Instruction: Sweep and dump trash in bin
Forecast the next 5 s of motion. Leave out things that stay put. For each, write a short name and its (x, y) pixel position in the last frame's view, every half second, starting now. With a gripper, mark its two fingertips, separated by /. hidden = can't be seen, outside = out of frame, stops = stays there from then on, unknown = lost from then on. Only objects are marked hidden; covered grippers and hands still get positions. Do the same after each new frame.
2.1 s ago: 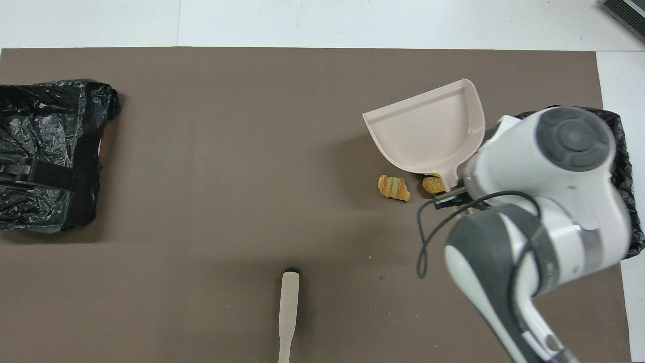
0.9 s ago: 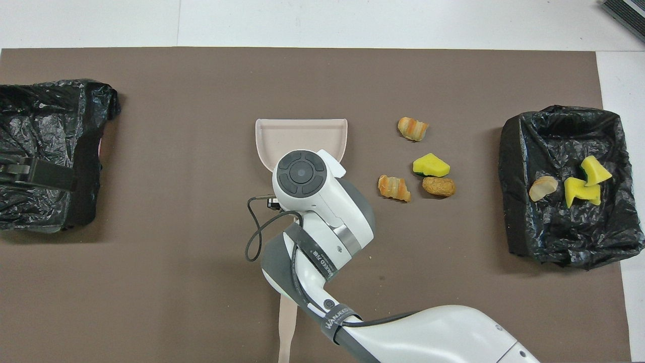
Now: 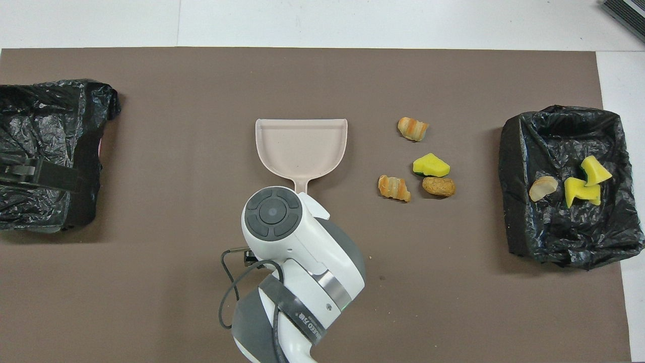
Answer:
beige hand brush: hidden hidden (288, 319) (288, 319) (292, 320) (320, 330) (362, 322) (377, 320) (391, 308) (405, 275) (429, 245)
robot's left gripper: (75, 183)/(11, 177) (151, 179)/(91, 171) (235, 176)/(184, 170) (294, 181)/(252, 179) (307, 186)/(268, 186) (309, 186)/(271, 187) (311, 191)/(279, 190) (306, 191)/(283, 190) (301, 192)/(288, 191) (300, 197)/(284, 195) (289, 196)/(278, 191)
robot's right gripper: (307, 258)/(266, 261) (303, 302)/(262, 302) (292, 344)/(252, 343) (295, 359)/(270, 356) outside outside outside outside (397, 356)/(385, 355) (404, 316)/(393, 314) (447, 272)/(435, 272)

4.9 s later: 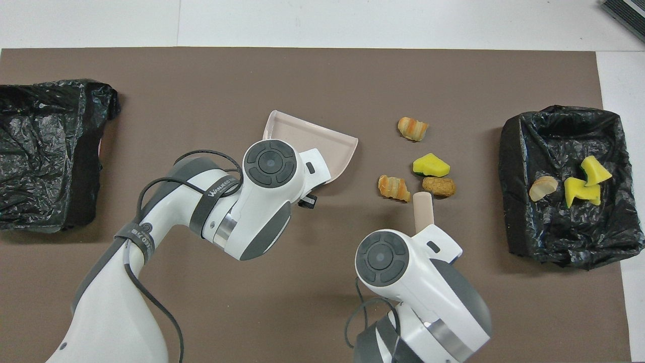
beige dustpan: (304, 158) (302, 155) (295, 147) (284, 148) (286, 172) (296, 197) (297, 203) (294, 204) (286, 200) (279, 196) (274, 193)
beige hand brush: (426, 249) (443, 231) (463, 208) (478, 198) (454, 190) (401, 196) (366, 208) (394, 191) hidden hidden (343, 181)
striped croissant piece: (394, 189) (394, 189) (394, 189) (394, 189) (388, 189) (355, 198) (320, 213) (309, 219) (300, 214) (292, 210) (289, 209)
striped croissant piece: (412, 128) (412, 128) (412, 128) (412, 128) (412, 128) (412, 128) (412, 128) (412, 128) (408, 128) (386, 135) (324, 164)
yellow sponge piece: (431, 164) (431, 164) (431, 164) (431, 164) (415, 162) (370, 167) (328, 176) (314, 179) (302, 174) (291, 170) (287, 168)
brown bread nugget: (438, 187) (438, 187) (438, 187) (438, 187) (420, 183) (375, 188) (335, 200) (322, 205) (314, 199) (305, 194) (300, 191)
robot's left gripper: (292, 198)/(280, 194) (276, 188)/(265, 182) (262, 184)/(252, 176) (234, 178)/(227, 167) (234, 193)/(230, 182) (250, 216)/(248, 203) (248, 219)/(246, 207) (246, 218)/(244, 206) (234, 216)/(231, 203) (230, 216)/(227, 204) (226, 216)/(223, 204)
robot's right gripper: (436, 283)/(424, 282) (475, 250)/(463, 251) (480, 239)/(469, 241) (507, 224)/(496, 226) (472, 224)/(462, 227) (414, 228)/(404, 230) (368, 249)/(358, 252) (416, 220)/(406, 223) (471, 176)/(461, 180) (430, 181)/(421, 185) (363, 215)/(354, 219)

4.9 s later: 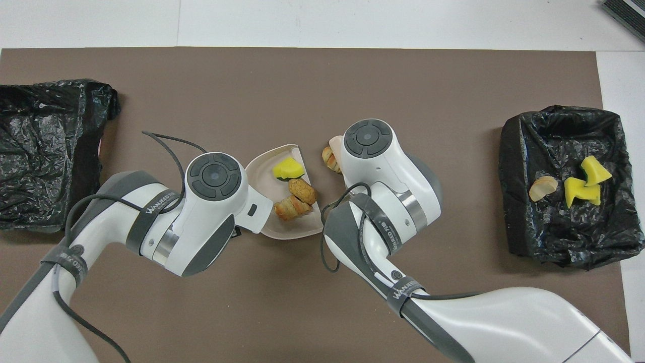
beige dustpan: (275, 194) (267, 192) (259, 190) (246, 187) (184, 174) (88, 165) (11, 163) (8, 164) hidden hidden hidden
beige hand brush: (352, 170) (317, 210) (333, 222) (338, 244) (308, 289) (302, 302) stops
striped croissant piece: (290, 208) (276, 216) (265, 215) (249, 211) (188, 201) (93, 194) (12, 192) hidden (9, 169) stops
striped croissant piece: (333, 158) (291, 179) (283, 178) (271, 174) (213, 160) (121, 149) (34, 148) (15, 147) (41, 131) (40, 123) (45, 123)
yellow sponge piece: (288, 168) (270, 172) (260, 169) (246, 162) (185, 147) (91, 136) (9, 132) hidden hidden hidden hidden
brown bread nugget: (302, 191) (284, 198) (271, 196) (255, 192) (195, 179) (101, 172) (14, 171) (7, 175) (37, 165) (46, 157) (47, 158)
robot's left gripper: (228, 216)/(224, 205) (223, 215)/(219, 203) (218, 211)/(214, 199) (197, 201)/(195, 188) (134, 186)/(133, 173) (6, 177)/(5, 161) outside outside outside outside outside
robot's right gripper: (376, 207)/(367, 211) (330, 234)/(321, 237) (332, 239)/(323, 242) (351, 267)/(340, 268) (309, 331)/(299, 332) (317, 325)/(289, 326) (380, 249)/(336, 253) (494, 182)/(447, 192) (608, 169)/(555, 167) (639, 173)/(584, 168) (634, 174)/(579, 169)

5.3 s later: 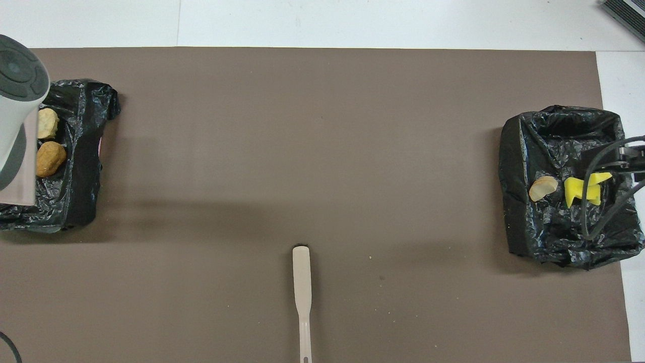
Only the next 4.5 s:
beige dustpan: (8, 151) (99, 142) (187, 123) (262, 116) (281, 115) (303, 130) (312, 141) stops
robot's left gripper: outside (24, 156)/(20, 140) (148, 164)/(137, 154) (249, 164)/(236, 161) (289, 160)/(276, 161) (309, 173)/(297, 174) (321, 176)/(299, 176) (298, 161)/(257, 164) (182, 158)/(128, 153) (96, 192)/(32, 182)

